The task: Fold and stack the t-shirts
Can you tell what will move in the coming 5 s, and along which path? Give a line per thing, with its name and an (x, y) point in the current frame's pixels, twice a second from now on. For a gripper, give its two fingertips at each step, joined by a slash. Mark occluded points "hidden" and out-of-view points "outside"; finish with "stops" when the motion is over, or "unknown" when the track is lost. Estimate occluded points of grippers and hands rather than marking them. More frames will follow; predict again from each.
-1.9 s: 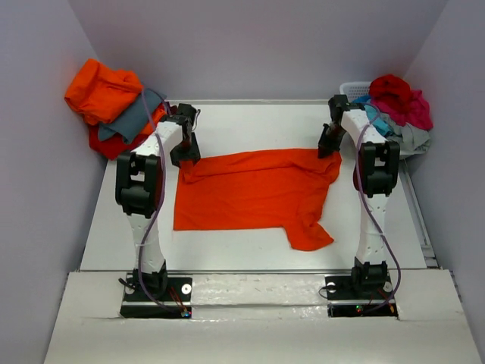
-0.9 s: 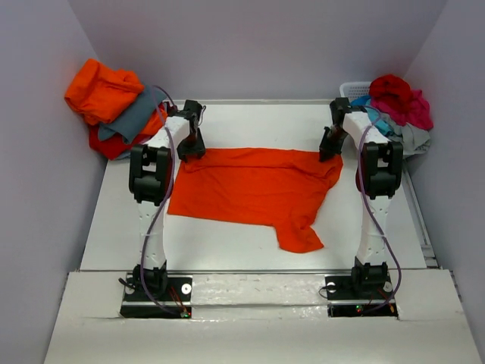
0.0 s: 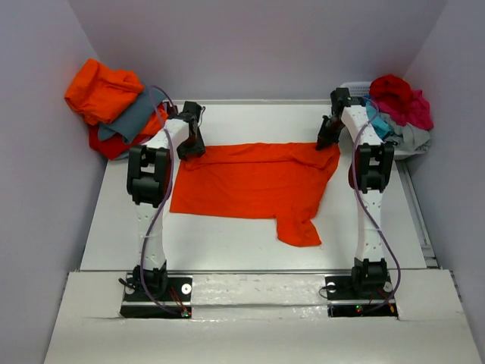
robot's right gripper: (320, 149)/(320, 149) (319, 144)/(330, 149) (322, 173)/(334, 180) (313, 179)/(324, 185) (315, 195)/(327, 201) (312, 225)/(324, 232) (308, 239)/(320, 246) (308, 234)/(319, 241) (314, 239)/(314, 239) (317, 216)/(317, 216) (319, 208)/(319, 208)

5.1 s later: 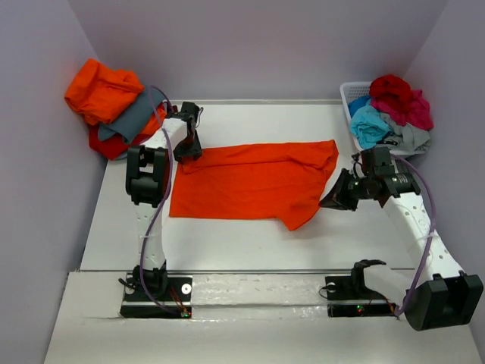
robot's right gripper: (320, 204)/(320, 204) (322, 196)/(322, 196) (326, 186)/(326, 186) (312, 197)/(312, 197) (306, 192)/(319, 198) (315, 190)/(324, 198) (327, 183)/(333, 190) (330, 189)/(335, 196) (328, 188)/(332, 194) (325, 183)/(329, 188) (327, 185)/(327, 186)

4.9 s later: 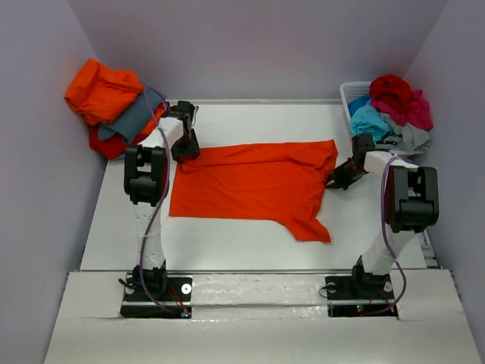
robot's right gripper: (327, 185)/(328, 186) (330, 190)/(330, 190) (339, 188)/(339, 188) (345, 182)/(348, 185) (338, 167)/(349, 182) (306, 180)/(316, 190) (303, 168)/(312, 177) (304, 161)/(314, 169) (312, 158)/(321, 166) (315, 150)/(325, 156) (319, 159)/(329, 163)

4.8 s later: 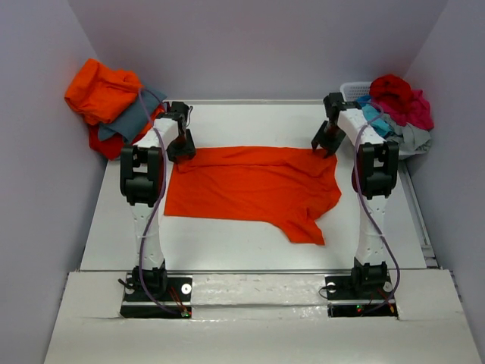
orange t-shirt: (258, 189) (258, 190) (258, 190) (257, 185) (257, 181) stops
robot's left gripper: (177, 163)/(189, 160) (176, 164)/(188, 160) (176, 163)/(188, 160) (177, 159)/(189, 155) (176, 155)/(190, 151) (175, 155)/(191, 150) (177, 138)/(196, 132) (177, 141)/(196, 136) stops
robot's right gripper: (318, 153)/(327, 158) (323, 162)/(334, 166) (321, 158)/(332, 161) (320, 150)/(331, 153) (314, 139)/(327, 143) (312, 141)/(329, 144) (311, 135)/(328, 139) (309, 143)/(319, 146) (312, 144)/(314, 145) stops

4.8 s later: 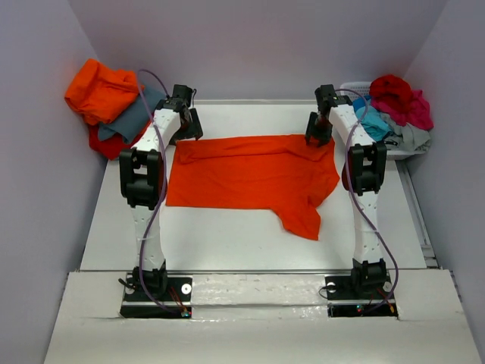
robot's right gripper: (309, 144)/(319, 146) (313, 147)/(314, 147) (313, 149)/(313, 149) (316, 147)/(316, 147) (312, 153)/(312, 153) (310, 163)/(310, 163) (304, 169)/(317, 171) (302, 156)/(311, 158) (308, 162)/(309, 162) (318, 169)/(318, 169) (322, 176)/(325, 176)

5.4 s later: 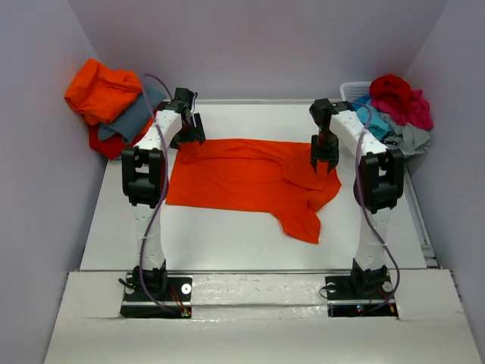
robot's left gripper: (181, 149)/(200, 145) (185, 156)/(204, 152) (181, 163)/(199, 160) (183, 169)/(185, 169) (177, 169)/(177, 169) (167, 170)/(182, 166) (178, 143)/(193, 139) (183, 155)/(197, 152) (179, 156)/(192, 153) (175, 158)/(187, 155) (180, 157)/(186, 155)
robot's right gripper: (318, 171)/(329, 172) (306, 152)/(315, 153) (305, 164)/(314, 165) stops

